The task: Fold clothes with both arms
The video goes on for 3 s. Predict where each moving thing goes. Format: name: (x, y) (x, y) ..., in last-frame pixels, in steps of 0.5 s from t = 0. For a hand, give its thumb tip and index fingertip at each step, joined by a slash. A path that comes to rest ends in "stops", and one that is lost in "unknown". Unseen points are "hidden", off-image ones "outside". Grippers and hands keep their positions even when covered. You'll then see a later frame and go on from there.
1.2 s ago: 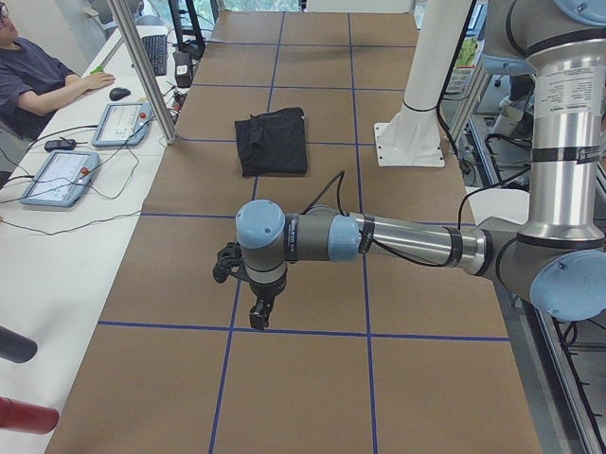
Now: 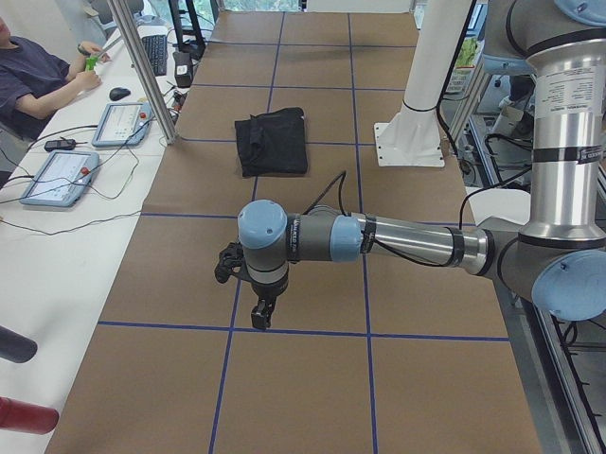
green-handled reacher stick: (107, 48) (85, 42) (64, 36) (59, 36) (55, 37) (58, 39) (58, 33)
hand on the left: (97, 54)/(106, 54) (80, 44)/(82, 39) (64, 35)/(59, 25) (63, 38)/(57, 31) (63, 41)/(57, 36) (66, 44)/(60, 38) (63, 37)/(57, 30)

